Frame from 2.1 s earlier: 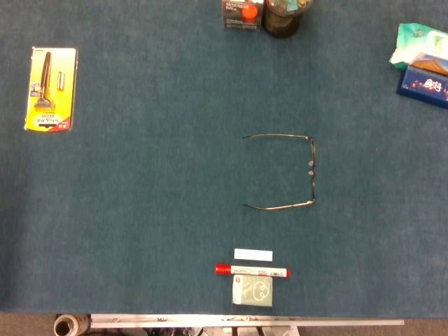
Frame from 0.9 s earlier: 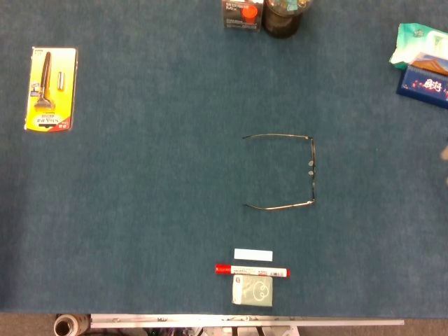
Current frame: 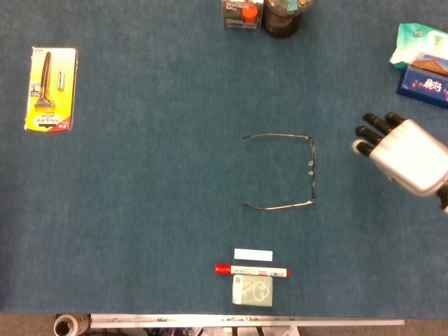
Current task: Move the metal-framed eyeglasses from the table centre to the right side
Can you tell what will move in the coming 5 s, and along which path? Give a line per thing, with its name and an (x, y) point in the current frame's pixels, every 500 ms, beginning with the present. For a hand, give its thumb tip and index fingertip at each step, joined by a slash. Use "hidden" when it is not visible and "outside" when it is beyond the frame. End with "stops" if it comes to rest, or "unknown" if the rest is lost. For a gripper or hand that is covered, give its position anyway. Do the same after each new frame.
metal-framed eyeglasses: (286, 171) (286, 171) (286, 171) (288, 171) (309, 165) (340, 169) stops
five-fingered robot hand: (386, 173)/(355, 148) (357, 172)/(325, 158) (338, 166)/(311, 156) (330, 165)/(304, 155) (350, 166)/(323, 154) (370, 173)/(343, 160) (367, 181)/(336, 166) (358, 198)/(322, 182) (358, 215)/(320, 200) (360, 212)/(325, 199) (361, 196)/(328, 181)

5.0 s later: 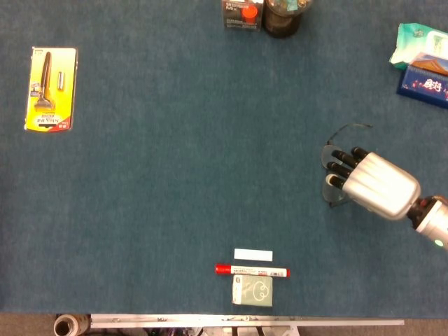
five-fingered robot hand: (362, 195)/(329, 181) (355, 200)/(315, 179) (347, 212)/(296, 180) (330, 206)/(280, 176) (337, 195)/(295, 167) (336, 181)/(300, 155) (327, 172)/(292, 146) (323, 172)/(290, 147) (320, 173)/(285, 148) (323, 152)/(288, 123) (341, 115)/(309, 75)

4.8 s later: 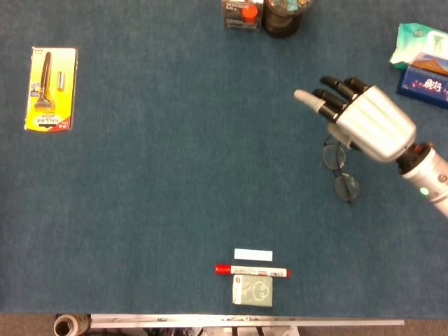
metal-framed eyeglasses: (342, 165) (342, 165) (343, 166) (343, 168) (345, 172) stops
five-fingered robot hand: (329, 127)/(295, 93) (354, 102)/(326, 55) (354, 111)/(324, 62) (357, 126)/(324, 77) (361, 150)/(323, 105) (364, 169)/(323, 127) (366, 168)/(326, 125) (360, 168)/(320, 125) (354, 172)/(314, 129) (353, 177)/(314, 136) (351, 173)/(312, 131)

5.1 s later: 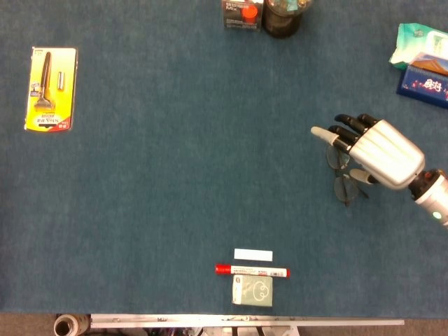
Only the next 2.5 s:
five-fingered robot hand: (351, 172)/(312, 129) (344, 174)/(305, 133) (345, 177)/(309, 138) (381, 157)/(352, 106) outside outside

